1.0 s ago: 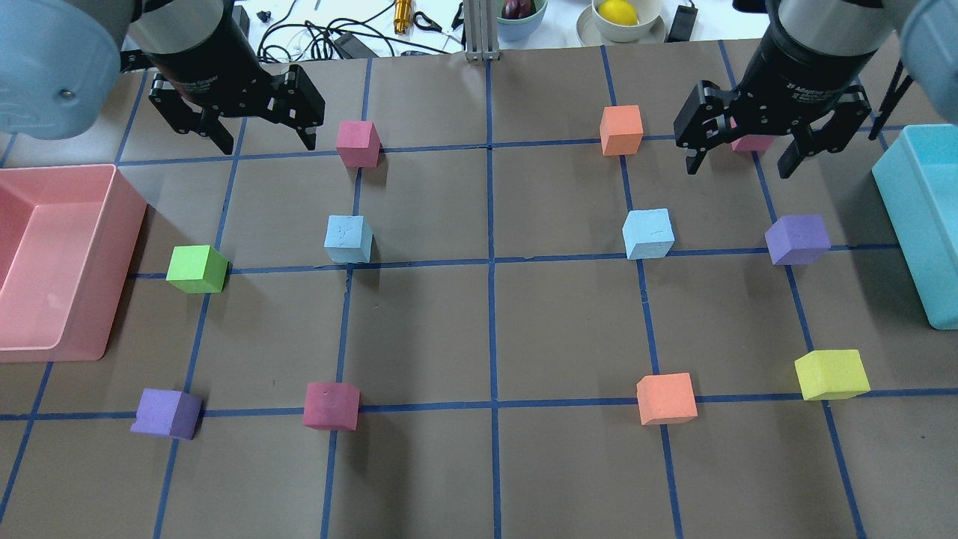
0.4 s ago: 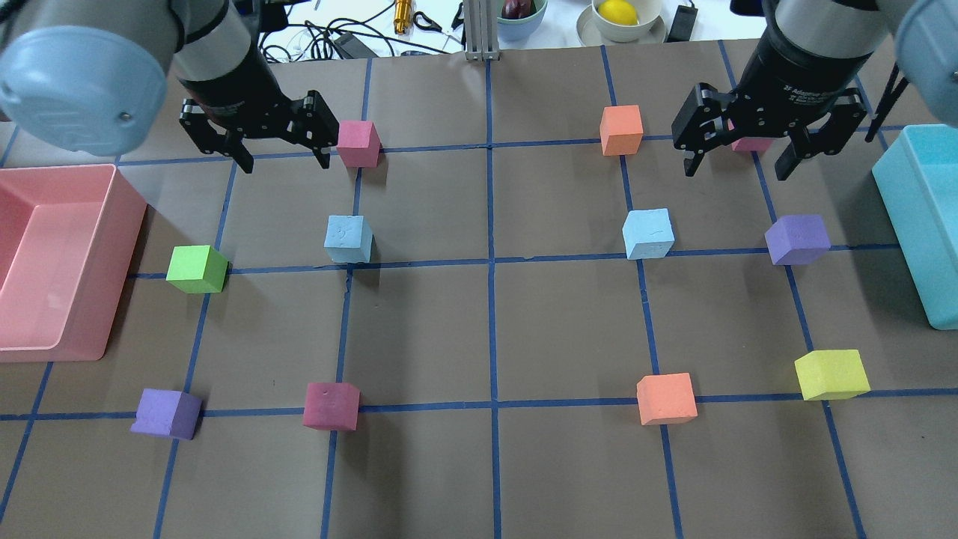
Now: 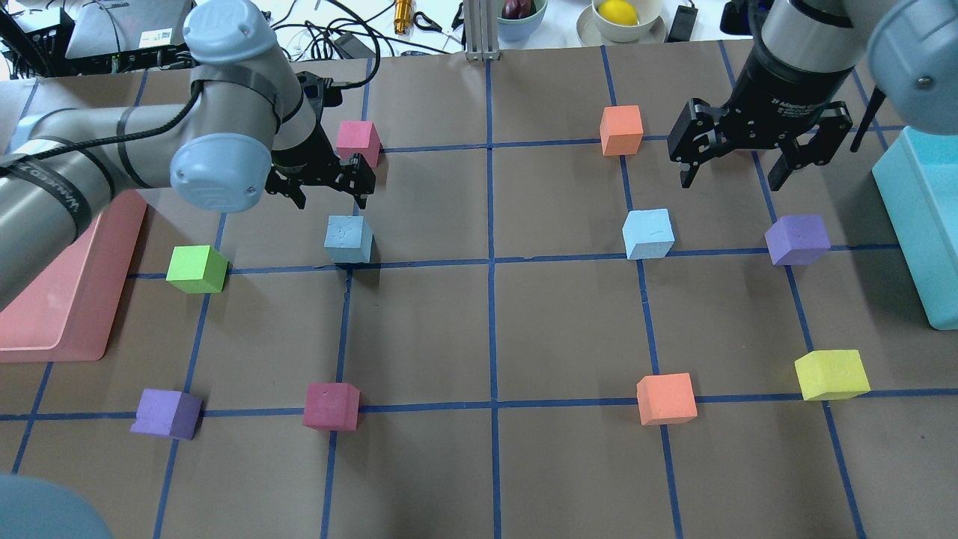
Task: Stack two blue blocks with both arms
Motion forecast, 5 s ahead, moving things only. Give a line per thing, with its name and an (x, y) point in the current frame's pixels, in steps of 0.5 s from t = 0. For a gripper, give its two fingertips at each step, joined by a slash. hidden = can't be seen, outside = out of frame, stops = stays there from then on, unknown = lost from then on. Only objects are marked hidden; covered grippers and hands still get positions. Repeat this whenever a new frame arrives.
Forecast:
light blue block: (349, 240) (349, 240) (349, 240) (349, 240) (349, 240) (347, 227) (347, 212) (353, 206) (356, 195) (361, 181) (368, 171)
light blue block: (648, 234) (648, 234) (648, 234) (648, 234) (648, 234) (648, 202) (599, 159) (524, 166) (498, 184) (495, 191) (494, 192)
robot's left gripper: (306, 204)/(362, 203) (321, 219)/(372, 222) (321, 239)/(371, 240) (328, 241)/(369, 240) (336, 240)/(364, 239) (335, 227)/(364, 227) (336, 212)/(365, 212) (341, 204)/(373, 205) (343, 193)/(375, 194) (348, 180)/(379, 181) (353, 169)/(383, 169)
robot's right gripper: (686, 180)/(767, 183) (654, 175)/(719, 178) (634, 199)/(689, 197) (626, 223)/(678, 220) (628, 229)/(670, 226) (632, 192)/(663, 191) (582, 148)/(614, 150) (509, 160)/(539, 161) (484, 179)/(514, 180) (480, 184)/(515, 185) (479, 167)/(530, 168)

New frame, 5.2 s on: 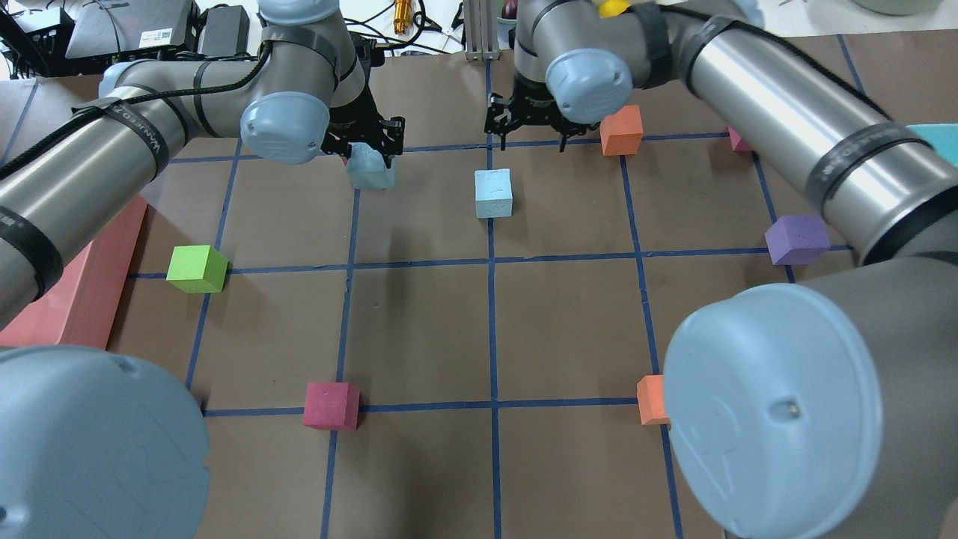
light blue block: (371, 166) (413, 164) (455, 161) (476, 165) (486, 171) (492, 175) stops
robot's left gripper: (358, 165)/(388, 165) (394, 154)/(424, 152) (444, 156)/(474, 153) (469, 171)/(499, 168) (474, 174)/(504, 170) (475, 176)/(505, 172) (479, 178)/(508, 174) (473, 178)/(516, 171) (464, 168)/(516, 160) (391, 152)/(450, 146) (269, 138)/(340, 135)
robot's right gripper: (508, 145)/(561, 147) (595, 98)/(659, 105) (630, 116)/(703, 121) (641, 149)/(716, 152) (648, 157)/(725, 156) (654, 157)/(733, 157) (656, 170)/(734, 169) stops

